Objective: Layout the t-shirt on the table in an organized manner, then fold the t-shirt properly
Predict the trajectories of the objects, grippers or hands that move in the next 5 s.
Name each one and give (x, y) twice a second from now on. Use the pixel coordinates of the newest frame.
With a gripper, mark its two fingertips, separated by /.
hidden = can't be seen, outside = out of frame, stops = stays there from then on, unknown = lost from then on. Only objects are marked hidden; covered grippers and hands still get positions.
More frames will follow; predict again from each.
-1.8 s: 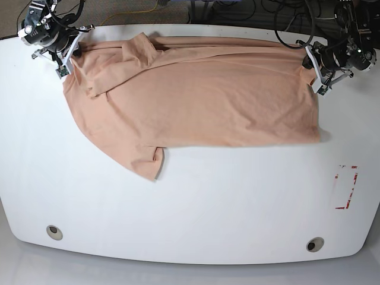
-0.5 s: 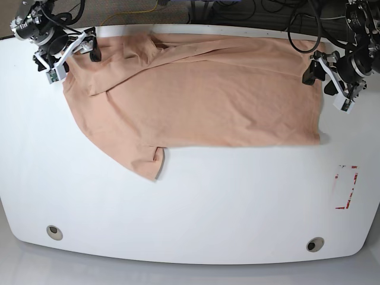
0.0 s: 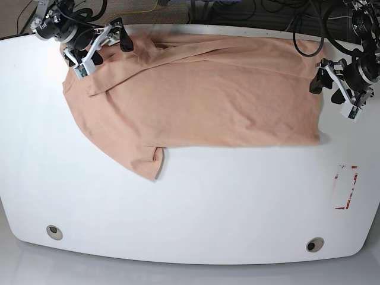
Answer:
robot's left gripper: (321, 98)/(302, 89) (321, 103)/(302, 93) (321, 103)/(303, 94) (322, 107)/(303, 97) (322, 106)/(303, 97) (322, 107)/(303, 97) (314, 108)/(296, 98) stops
robot's right gripper: (123, 54)/(97, 64) (135, 56)/(113, 64) (133, 58)/(132, 59) (131, 71)/(130, 71) (127, 103)/(126, 104) (127, 60)/(98, 71) (135, 52)/(106, 64) (142, 51)/(117, 62) (133, 54)/(126, 57) (130, 65)/(130, 65) (130, 91)/(129, 91)

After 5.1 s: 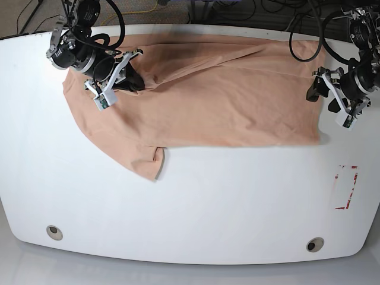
robot's left gripper: (317, 107)/(298, 97) (317, 107)/(298, 97) (314, 107)/(295, 97) (302, 104)/(284, 96) (307, 105)/(289, 97) stops
robot's right gripper: (130, 94)/(129, 94) (138, 93)/(114, 104) (117, 79)/(95, 88) (117, 78)/(105, 84) (138, 71)/(128, 77) (140, 78)/(131, 82) (143, 119)/(133, 124) (131, 96)/(120, 102) (143, 71)/(134, 77) (136, 92)/(126, 96) (121, 126)/(111, 132)

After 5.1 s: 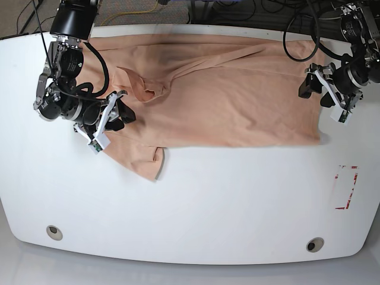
robot's right gripper: (122, 124)/(112, 130) (138, 88)/(129, 93) (149, 110)/(139, 113) (133, 122)/(123, 126) (138, 78)/(128, 84) (132, 63)/(123, 68) (118, 72)/(102, 80) (127, 77)/(103, 88) (133, 78)/(109, 89) (129, 81)/(116, 87) (122, 85)/(122, 85)

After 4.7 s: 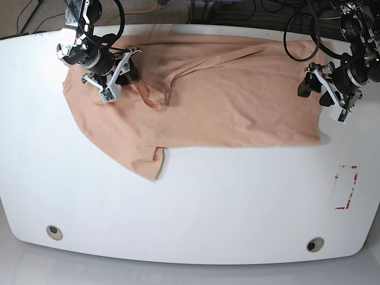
robot's left gripper: (308, 102)/(289, 94) (308, 102)/(289, 94) (308, 102)/(289, 94) (308, 102)/(289, 94) (308, 102)/(290, 94) (327, 127)/(307, 122) (336, 159)/(317, 158) (337, 162)/(318, 161) (337, 159)/(318, 158) (339, 154)/(321, 156) (314, 148)/(297, 150)
robot's right gripper: (127, 83)/(118, 86) (122, 86)/(121, 86) (118, 96)/(118, 96) (113, 113)/(107, 116) (120, 115)/(94, 127) (102, 125)/(79, 131) (101, 146)/(81, 148) (98, 144)/(79, 144) (105, 144)/(87, 143) (101, 141)/(100, 141) (101, 140)/(100, 140)

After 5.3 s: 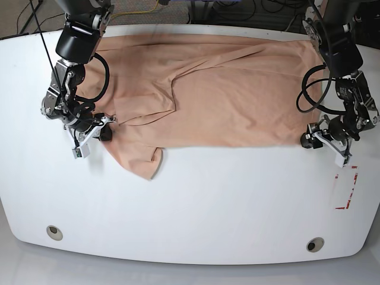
peach t-shirt: (191, 96) (191, 96) (191, 97) (191, 102) (191, 98) (191, 91) (190, 86) (189, 83) (189, 81) stops
robot's left gripper: (305, 142)/(289, 144) (299, 141)/(294, 141) (297, 142)/(297, 142) (304, 155)/(303, 155) (307, 149)/(307, 149) (305, 128)/(304, 128) (307, 114)/(306, 113) (311, 112)/(311, 112) (310, 98)/(310, 98) (316, 93)/(304, 88) (326, 110)/(308, 101)
robot's right gripper: (101, 140)/(100, 140) (99, 138)/(98, 138) (93, 146)/(92, 146) (85, 150)/(84, 151) (80, 139)/(78, 139) (78, 122)/(77, 123) (80, 111)/(78, 112) (77, 98)/(75, 98) (79, 84)/(78, 84) (87, 81)/(68, 86) (81, 94)/(55, 99)

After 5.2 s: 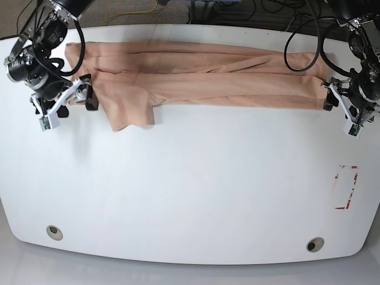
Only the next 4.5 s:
robot's left gripper: (332, 117)/(314, 108) (333, 125)/(315, 116) (333, 120)/(314, 111) (333, 121)/(314, 112) (332, 122)/(314, 113) (332, 121)/(314, 112) (325, 119)/(307, 110) (325, 118)/(307, 109) (325, 115)/(307, 106) (306, 96)/(287, 88)
robot's right gripper: (85, 110)/(60, 113) (122, 124)/(97, 130) (130, 121)/(107, 126) (120, 121)/(119, 121) (114, 131)/(113, 132) (131, 91)/(130, 92) (138, 72)/(137, 73) (149, 54)/(135, 69) (120, 71)/(110, 78) (97, 74)/(89, 78)

